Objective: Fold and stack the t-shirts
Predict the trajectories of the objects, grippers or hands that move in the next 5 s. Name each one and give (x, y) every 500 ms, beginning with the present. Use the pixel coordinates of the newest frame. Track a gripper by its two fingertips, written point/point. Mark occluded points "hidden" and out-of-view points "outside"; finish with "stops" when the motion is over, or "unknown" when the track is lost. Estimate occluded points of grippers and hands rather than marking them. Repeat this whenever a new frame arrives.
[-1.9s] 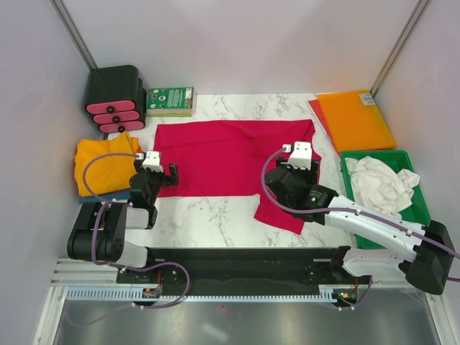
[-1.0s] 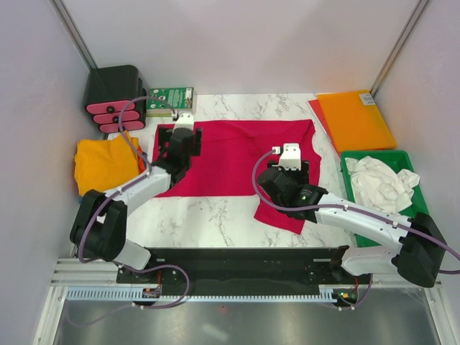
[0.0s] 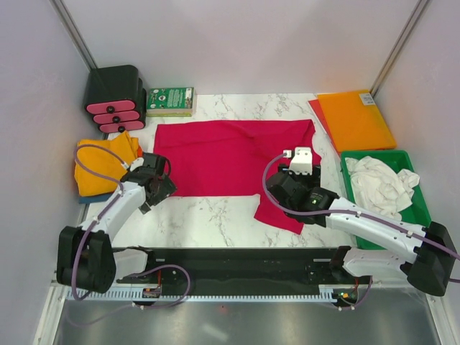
robot's left gripper: (150, 207)/(169, 193) (148, 193)/(161, 183) (148, 199)/(159, 190) (154, 198)/(159, 193) (148, 199)/(160, 190) (144, 200)/(154, 192) (147, 196)/(149, 194) (154, 194)/(154, 194) (163, 192)/(163, 192) stops
robot's right gripper: (292, 176)/(312, 176) (287, 177)/(307, 177) (286, 179)/(305, 179) (285, 182)/(304, 181) (284, 182)/(304, 182) (284, 186)/(304, 186) (285, 187)/(304, 187) (286, 192)/(303, 193) (293, 216)/(306, 220) (286, 225)/(299, 227) (286, 224)/(300, 227)

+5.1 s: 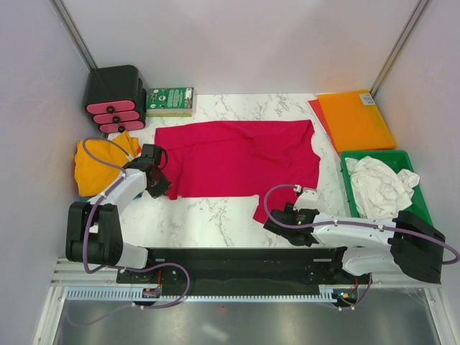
robot's left gripper: (165, 193)/(165, 193) (165, 193)/(165, 193) (165, 193)/(165, 193) (166, 193)/(166, 193) (174, 188)/(174, 188) (170, 185)/(170, 185) (165, 174)/(165, 174) (160, 196)/(160, 196) (152, 196)/(152, 196) (150, 194)/(150, 194) (149, 178)/(149, 178)
robot's right gripper: (289, 224)/(303, 227) (282, 223)/(296, 226) (282, 225)/(288, 227) (284, 230)/(284, 230) (292, 209)/(292, 209) (303, 197)/(303, 197) (311, 196)/(311, 196) (311, 211)/(311, 211) (320, 201)/(320, 201) (319, 197)/(319, 197) (317, 182)/(317, 182)

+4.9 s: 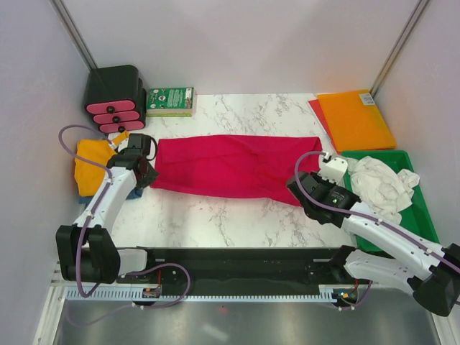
robot's left gripper: (149, 183)/(149, 183) (151, 173)/(151, 173) (154, 168)/(154, 168) (153, 169)/(153, 169) (155, 166)/(155, 166) (153, 167)/(157, 165) (148, 162)/(163, 151) (174, 176)/(187, 170) (176, 180)/(188, 174) stops
robot's right gripper: (318, 187)/(318, 187) (318, 172)/(318, 172) (315, 161)/(315, 161) (309, 154)/(309, 154) (307, 154)/(307, 154) (306, 151)/(306, 151) (294, 141)/(312, 146) (300, 169)/(300, 169) (296, 181)/(296, 181) (290, 167)/(290, 167) (281, 148)/(281, 148)

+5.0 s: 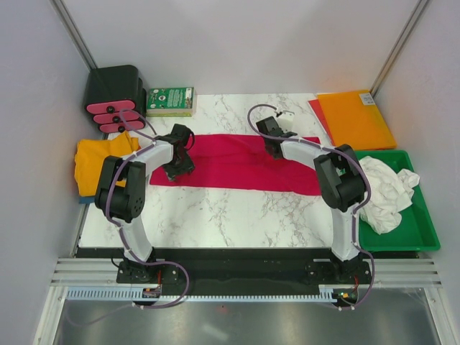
red t-shirt: (239, 162) (239, 162) (239, 162) (239, 162) (238, 162) (235, 166) (238, 176) (237, 181) (237, 181) (244, 181) (249, 180)
robot's left gripper: (177, 180)/(189, 174) (177, 180)/(191, 173) (179, 177)/(194, 171) (174, 186)/(189, 180) (181, 187)/(195, 182) (208, 205)/(223, 204) (215, 206)/(234, 208) (187, 194)/(205, 191) (185, 194)/(200, 191) (209, 205)/(225, 205) (208, 201)/(227, 201)
robot's right gripper: (280, 148)/(280, 148) (269, 136)/(274, 137) (277, 158)/(279, 159) (283, 173)/(285, 174) (288, 162)/(292, 164) (274, 141)/(279, 143) (273, 134)/(281, 136) (268, 174)/(275, 175) (271, 156)/(278, 158) (260, 132)/(267, 134) (262, 130)/(270, 132)

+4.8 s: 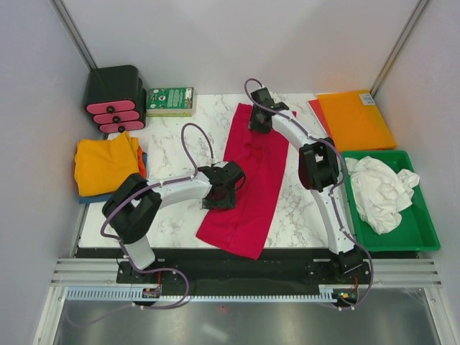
red t-shirt: (249, 181) (248, 177) (247, 173) (246, 170) stops
robot's left gripper: (212, 208)/(229, 208) (207, 185)/(228, 183) (208, 205)/(224, 205) (211, 206)/(228, 205) (201, 180)/(221, 178) (188, 218)/(207, 217) (194, 223)/(213, 223) (205, 225)/(219, 225) (213, 229)/(216, 229) stops
robot's right gripper: (254, 130)/(261, 131) (270, 113)/(278, 115) (274, 146)/(280, 147) (259, 131)/(266, 132) (267, 128)/(280, 130) (271, 183)/(284, 183) (274, 202)/(286, 203) (273, 206)/(285, 206) (273, 211)/(285, 212) (270, 224)/(282, 224) (273, 230)/(281, 230)

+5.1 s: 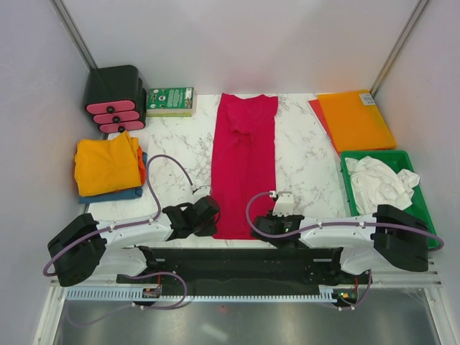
red t-shirt: (244, 167) (245, 170) (245, 170) (245, 157) (245, 148) (244, 144) (244, 144) stops
robot's left gripper: (215, 230)/(215, 230) (216, 231)/(216, 231) (210, 228)/(210, 228) (217, 203)/(217, 203) (215, 161)/(215, 161) (214, 149)/(214, 149) (217, 147)/(217, 147) (209, 142)/(223, 140) (218, 159)/(218, 159) (224, 175)/(224, 175) (228, 178)/(228, 178)
robot's right gripper: (274, 230)/(279, 230) (278, 232)/(278, 232) (273, 228)/(273, 228) (272, 201)/(272, 201) (273, 163)/(273, 163) (273, 149)/(273, 149) (274, 153)/(274, 153) (268, 147)/(277, 148) (261, 156)/(261, 156) (257, 164)/(257, 164) (257, 147)/(257, 147)

